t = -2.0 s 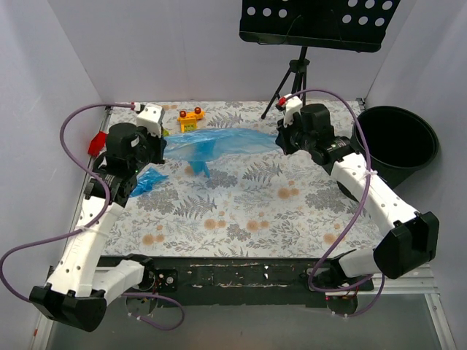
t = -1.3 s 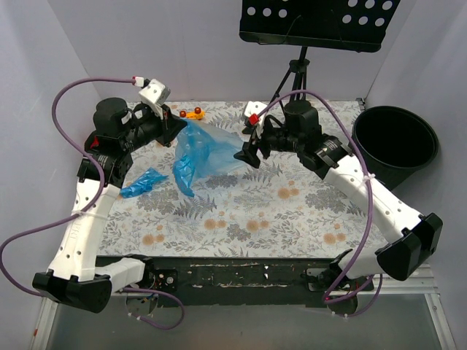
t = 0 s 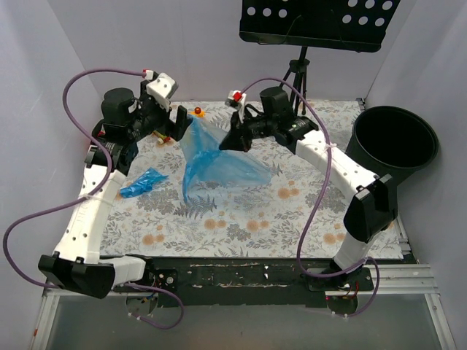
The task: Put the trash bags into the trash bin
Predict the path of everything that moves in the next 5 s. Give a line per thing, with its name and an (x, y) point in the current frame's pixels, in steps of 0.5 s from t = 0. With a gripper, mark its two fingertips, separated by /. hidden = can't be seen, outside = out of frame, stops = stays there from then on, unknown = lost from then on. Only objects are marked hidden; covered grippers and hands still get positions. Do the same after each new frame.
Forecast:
large translucent blue trash bag: (217, 160) (227, 146) (235, 134) (235, 129) (228, 140) (223, 153) (212, 112) (214, 92) (239, 204) (208, 169) (195, 72)
robot's left gripper: (171, 103)/(193, 119) (178, 147)/(198, 154) (207, 157)/(222, 156) (216, 141)/(227, 136) (206, 139)/(207, 138) (184, 174)/(185, 174) (173, 95)/(174, 95) (178, 78)/(180, 80) (209, 219)/(209, 221) (156, 182)/(158, 183) (121, 22)/(123, 22)
robot's right gripper: (219, 146)/(219, 146) (233, 126)/(233, 126) (239, 112)/(239, 112) (232, 113)/(232, 113) (239, 109)/(239, 109) (270, 128)/(270, 128) (231, 84)/(231, 84) (248, 70)/(248, 70) (266, 208)/(266, 208) (236, 134)/(236, 134) (228, 9)/(228, 9)

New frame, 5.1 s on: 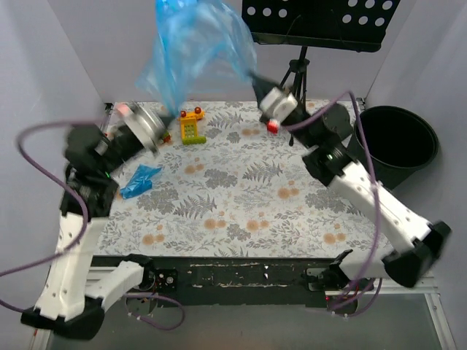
large translucent blue trash bag: (196, 45) (243, 215) (247, 219) (245, 215) (215, 189) (183, 156) (148, 112) (138, 81) (169, 73) (187, 69) (194, 72)
black ribbed trash bin: (387, 152) (387, 152) (386, 153) (376, 155) (328, 158) (293, 162) (281, 166) (274, 168) stops
robot's left gripper: (182, 114)/(183, 116) (213, 211)/(213, 213) (198, 203)/(199, 204) (195, 194)/(196, 194) (185, 169)/(186, 170) (133, 91)/(135, 91) (143, 36)/(145, 36) (149, 19)/(151, 19) (170, 10)/(172, 11) outside outside
robot's right gripper: (241, 75)/(241, 75) (264, 203)/(264, 195) (290, 170)/(300, 149) (344, 133)/(361, 123) (337, 146)/(337, 146) (269, 184)/(269, 183) (236, 142)/(247, 116) (164, 112)/(180, 92) (152, 95)/(178, 81) (168, 84)/(198, 74) (230, 108)/(230, 108)

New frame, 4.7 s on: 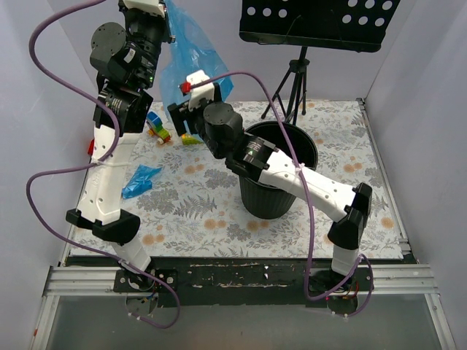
large translucent blue trash bag: (192, 67) (223, 84) (269, 108) (268, 126) (263, 145) (269, 151) (275, 147) (279, 148) (282, 142) (284, 148) (282, 150)
robot's left gripper: outside (196, 12)/(198, 13) (229, 39)/(230, 41) (229, 56)/(230, 57) (249, 90)/(250, 91) (273, 99)/(273, 100) (294, 92)/(294, 93) (307, 88)/(308, 89) (267, 86)/(268, 86) (251, 134)/(252, 135) (253, 116)/(254, 117)
robot's right gripper: (177, 109)/(201, 96) (266, 89)/(266, 89) (321, 95)/(321, 95) (299, 123)/(299, 123) (312, 149)/(315, 146) (297, 173)/(312, 156) (311, 174)/(330, 158) (308, 160)/(327, 144) (325, 144)/(325, 144) (318, 146)/(318, 146) (314, 137)/(314, 137)

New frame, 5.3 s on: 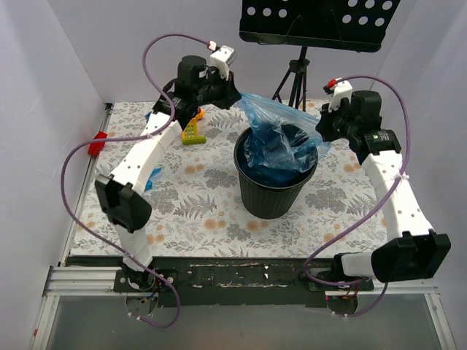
large translucent blue trash bag: (279, 136) (276, 148) (275, 150) (274, 152) (269, 152) (265, 152) (262, 152) (264, 156) (271, 164) (273, 155) (268, 150)
robot's left gripper: (240, 96)/(241, 96) (228, 135)/(229, 136) (219, 151)/(220, 152) (218, 155)/(218, 155) (214, 165)/(215, 166) (205, 159)/(214, 175) (218, 139)/(226, 157) (223, 153)/(224, 154) (235, 180)/(235, 182) (224, 164)/(225, 166) (247, 108)/(253, 128)
robot's right gripper: (317, 127)/(317, 127) (307, 142)/(307, 142) (311, 163)/(320, 160) (327, 144)/(337, 137) (315, 163)/(325, 157) (318, 170)/(328, 159) (294, 148)/(301, 134) (300, 144)/(300, 144) (306, 183)/(306, 183) (307, 168)/(307, 168) (309, 171)/(309, 171)

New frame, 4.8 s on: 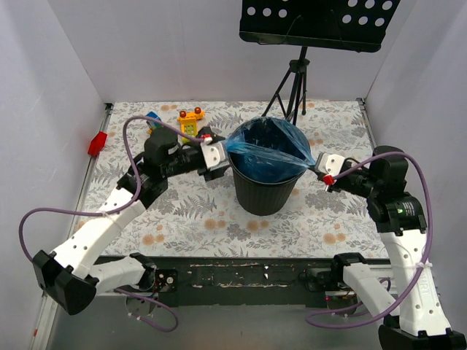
large translucent blue trash bag: (269, 149) (267, 150) (267, 151) (269, 152) (270, 154) (271, 161) stops
robot's left gripper: (226, 140)/(233, 164) (272, 117)/(274, 125) (273, 147)/(272, 153) (266, 161)/(264, 172) (263, 165)/(263, 167) (245, 205)/(245, 206) (233, 208)/(233, 212) (192, 162)/(200, 169) (207, 154)/(214, 151) (219, 158)/(223, 154) (228, 160)/(228, 160)
robot's right gripper: (308, 166)/(308, 166) (308, 174)/(308, 174) (308, 175)/(308, 175) (307, 176)/(307, 176) (307, 181)/(307, 181) (300, 194)/(300, 194) (302, 200)/(305, 188) (302, 157)/(312, 144) (284, 147)/(299, 131) (296, 139)/(304, 131) (311, 131)/(311, 131)

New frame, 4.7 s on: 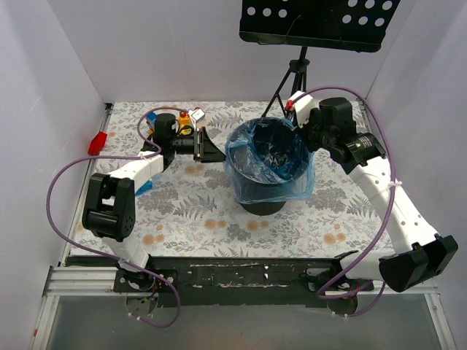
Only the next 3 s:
robot's left gripper: (226, 159)/(227, 158) (228, 160)/(229, 160) (230, 165)/(231, 165) (205, 152)/(220, 153) (200, 126)/(218, 132) (195, 125)/(213, 133) (194, 126)/(213, 133)
robot's right gripper: (301, 135)/(301, 135) (319, 138)/(319, 138) (304, 166)/(310, 163) (321, 150)/(344, 146) (274, 124)/(276, 121) (260, 179)/(260, 179) (258, 161)/(260, 156)

